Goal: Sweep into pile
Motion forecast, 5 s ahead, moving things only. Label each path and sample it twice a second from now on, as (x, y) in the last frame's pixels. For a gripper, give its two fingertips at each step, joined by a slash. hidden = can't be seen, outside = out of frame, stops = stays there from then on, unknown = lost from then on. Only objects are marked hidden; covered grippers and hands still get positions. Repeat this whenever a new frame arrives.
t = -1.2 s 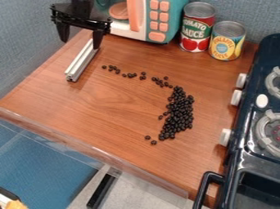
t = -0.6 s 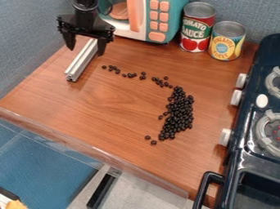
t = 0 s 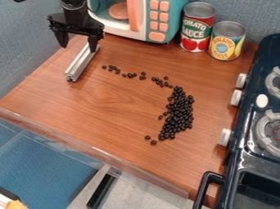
silver aluminum bar: (83, 60) (83, 60) (83, 60) (83, 60) (82, 59) (82, 59) (82, 59) (83, 59) (84, 61) (97, 64) (112, 70)
black robot gripper: (64, 48)/(93, 52) (60, 42)/(87, 47) (59, 42)/(86, 46) (64, 46)/(92, 50) (68, 51)/(91, 55) (72, 57)/(89, 60) (74, 60)/(87, 63) (74, 61)/(88, 64) (76, 62)/(90, 65) (90, 64)/(103, 68) (106, 69)/(119, 74)

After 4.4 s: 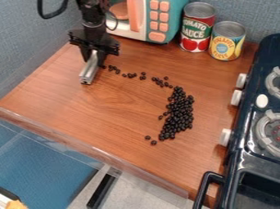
silver aluminum bar: (94, 63) (109, 69) (124, 74) (139, 80) (149, 84) (157, 87) (168, 93) (164, 88) (147, 73) (131, 62) (124, 63)
black beans: (168, 106) (170, 106) (171, 107) (172, 108) (174, 108) (176, 109) (180, 111) (183, 112) stops
black robot gripper: (87, 63)/(100, 67) (102, 68)/(116, 73) (118, 74)/(131, 79) (133, 79)/(146, 85) (143, 83)/(157, 89) (151, 86)/(165, 92) (162, 91)/(176, 97) (158, 87)/(172, 92) (140, 73)/(154, 78) (124, 63)/(138, 68) (117, 65)/(130, 69)

